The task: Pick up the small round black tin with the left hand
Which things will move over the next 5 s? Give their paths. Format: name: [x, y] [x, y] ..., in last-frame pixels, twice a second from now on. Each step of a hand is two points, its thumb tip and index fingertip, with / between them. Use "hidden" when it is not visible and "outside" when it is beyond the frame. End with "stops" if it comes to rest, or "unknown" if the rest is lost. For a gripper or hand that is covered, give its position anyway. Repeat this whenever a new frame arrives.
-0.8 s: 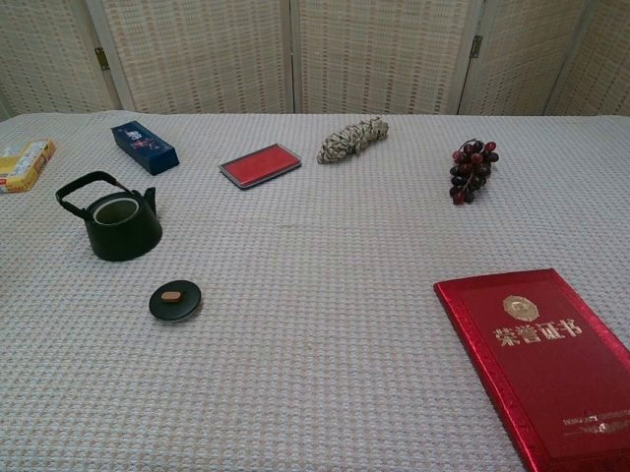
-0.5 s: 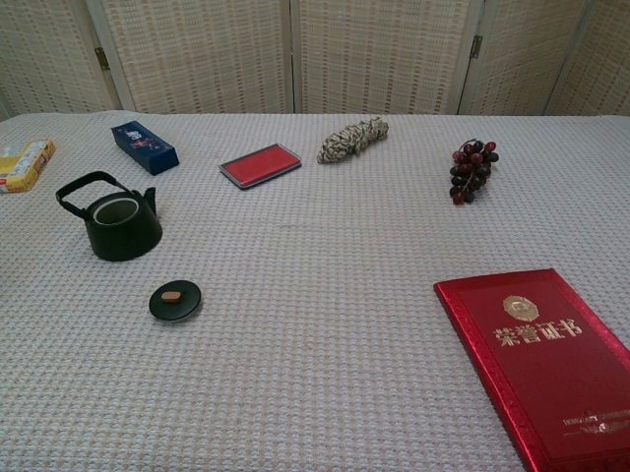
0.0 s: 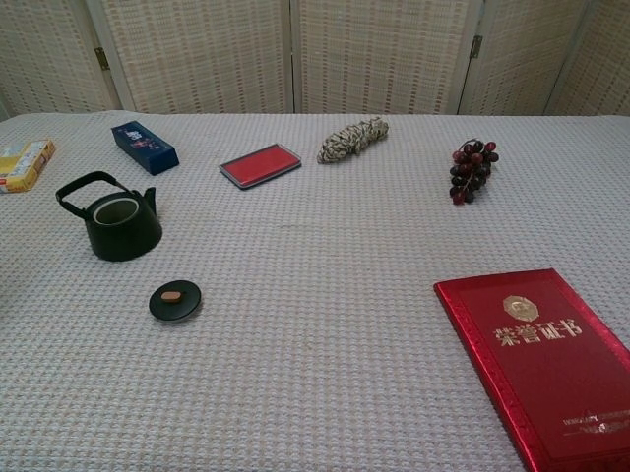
small round black lid with wooden knob: [175, 301] [175, 301] [175, 301] [175, 301] [175, 301] [175, 301] [169, 296] [155, 265] [133, 215] [121, 196] [112, 201]
left robot hand: outside [0, 254]/[26, 198] [69, 285]/[109, 230] [127, 312]/[180, 259] [136, 320]/[191, 273] [146, 323]/[195, 281] [145, 313]/[189, 278] [135, 282]/[174, 247] [113, 233]/[149, 197] [99, 213]/[135, 178] [91, 217]/[124, 184]

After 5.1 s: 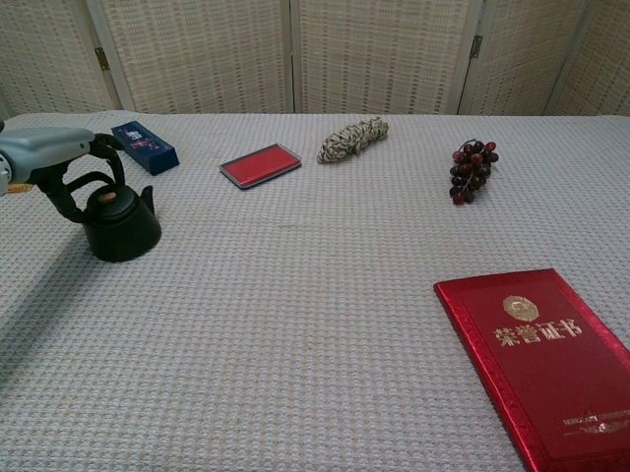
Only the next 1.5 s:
left robot hand: [89, 217]/[121, 185] [93, 219]/[124, 187] [91, 219]/[123, 184] [72, 208]/[107, 162]

